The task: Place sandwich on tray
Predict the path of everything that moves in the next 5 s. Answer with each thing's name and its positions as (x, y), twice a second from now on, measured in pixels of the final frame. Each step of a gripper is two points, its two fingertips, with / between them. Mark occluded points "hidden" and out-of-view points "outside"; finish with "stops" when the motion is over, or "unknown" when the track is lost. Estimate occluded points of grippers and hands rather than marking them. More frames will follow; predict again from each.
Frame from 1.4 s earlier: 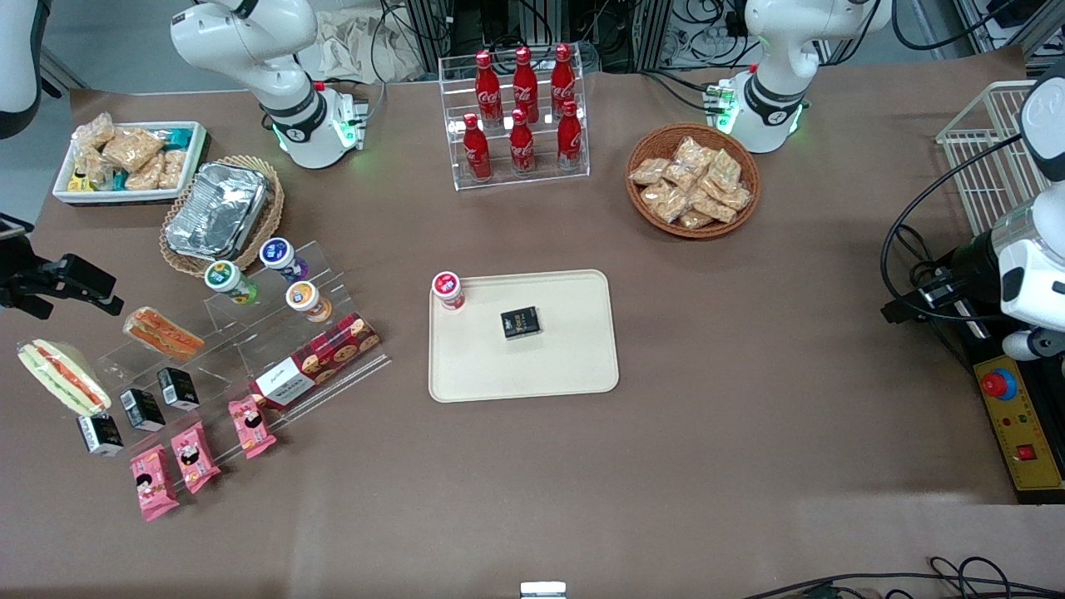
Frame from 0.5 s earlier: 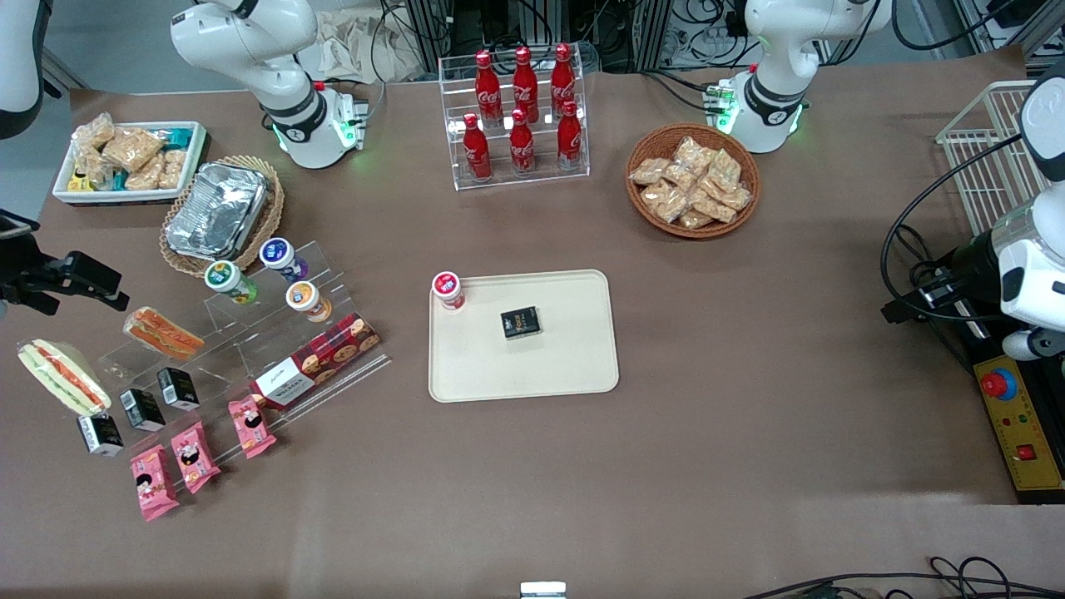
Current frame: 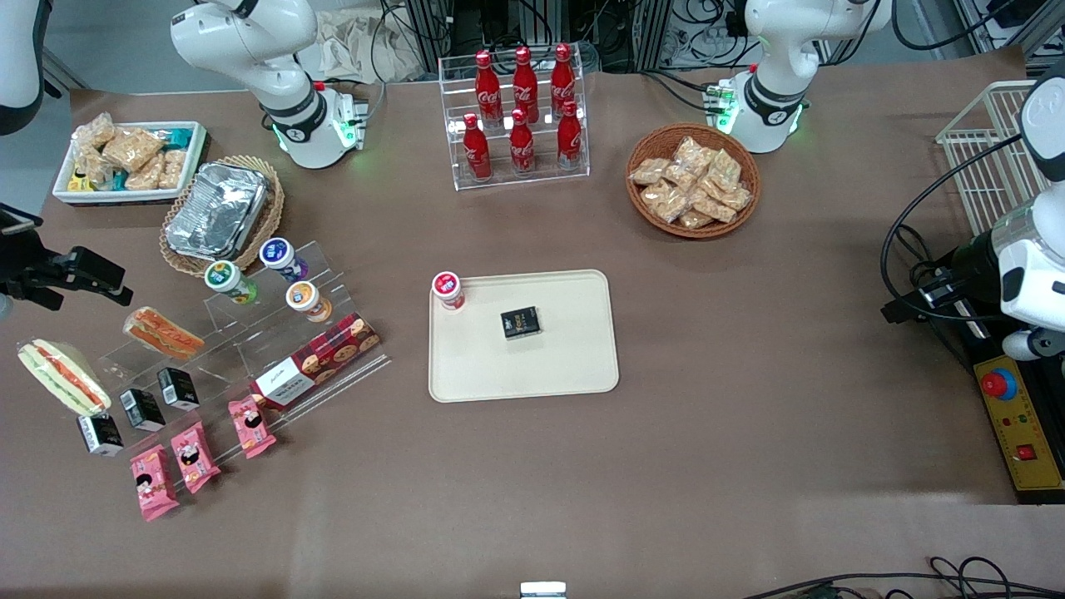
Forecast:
white triangular sandwich: (63, 378) (63, 378) (63, 378) (63, 378) (63, 378) (63, 378) (63, 378) (63, 378) (66, 380) (55, 390) (41, 401)
gripper: (65, 304)/(128, 300) (69, 306)/(130, 304) (70, 303)/(118, 325) (58, 307)/(70, 357) (40, 314)/(9, 368) (57, 329)/(10, 373) (58, 335)/(11, 375) (73, 343)/(30, 380) (71, 349)/(41, 373) (58, 375)/(47, 383) (3, 388)/outside

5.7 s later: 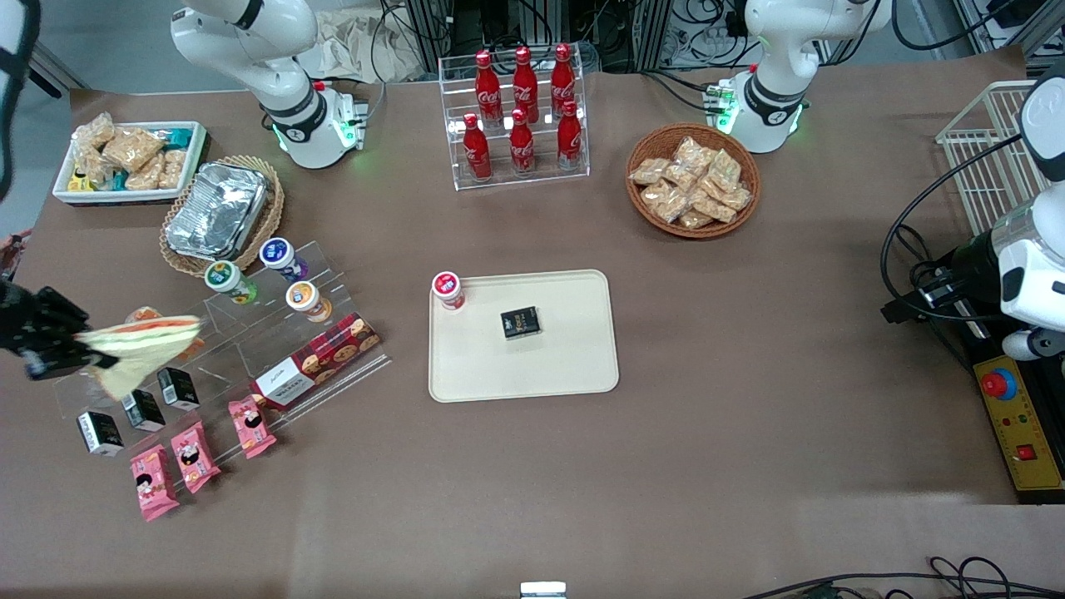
white triangular sandwich: (136, 351) (230, 335) (304, 325) (398, 317) (461, 321) (485, 336) (496, 348) stops
gripper: (115, 353)/(116, 363) (197, 343)/(202, 351) (271, 333)/(276, 342) (387, 320)/(392, 331) (440, 326)/(445, 336) (464, 340)/(469, 353) (483, 338)/(491, 361) (476, 342)/(491, 381) (440, 343)/(471, 377) (301, 372)/(345, 392) (182, 353)/(231, 369)

